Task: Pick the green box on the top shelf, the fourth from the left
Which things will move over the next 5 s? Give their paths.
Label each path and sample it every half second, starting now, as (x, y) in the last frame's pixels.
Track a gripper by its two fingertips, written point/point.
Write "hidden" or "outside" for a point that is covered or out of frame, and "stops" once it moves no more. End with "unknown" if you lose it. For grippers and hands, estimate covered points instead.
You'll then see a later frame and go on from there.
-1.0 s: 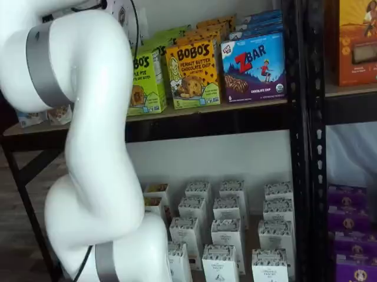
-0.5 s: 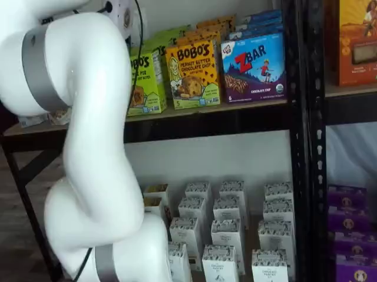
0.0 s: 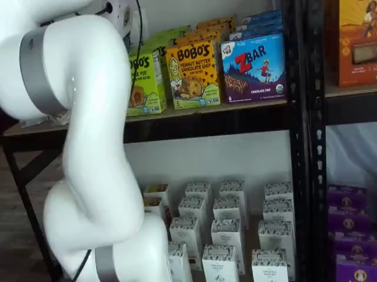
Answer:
white gripper with black fingers: (117, 73)/(127, 65) (120, 70)/(130, 62) (124, 66)/(133, 59) (130, 64)/(140, 58) (134, 65)/(144, 59) (135, 67)/(145, 61) (135, 69)/(145, 63) (135, 70)/(145, 65) stops

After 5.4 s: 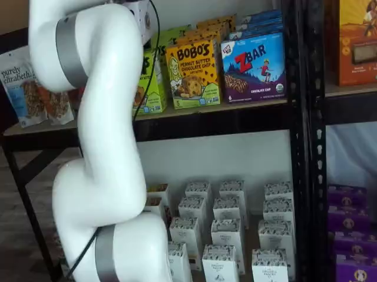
green Bobo's apple pie box: (141, 83) (141, 83) (141, 82) (141, 82) (142, 82) (141, 81) (139, 81) (137, 80) (135, 82) (137, 87) (142, 93)
white gripper with black fingers: (136, 69)/(142, 66) (135, 68)/(141, 65) (135, 68)/(141, 65) (134, 67)/(140, 64) (136, 66)/(142, 63) (135, 66)/(141, 63) (133, 66)/(139, 63) (132, 65)/(138, 62) (132, 68)/(138, 65) (135, 72)/(141, 69) (140, 79)/(146, 75)

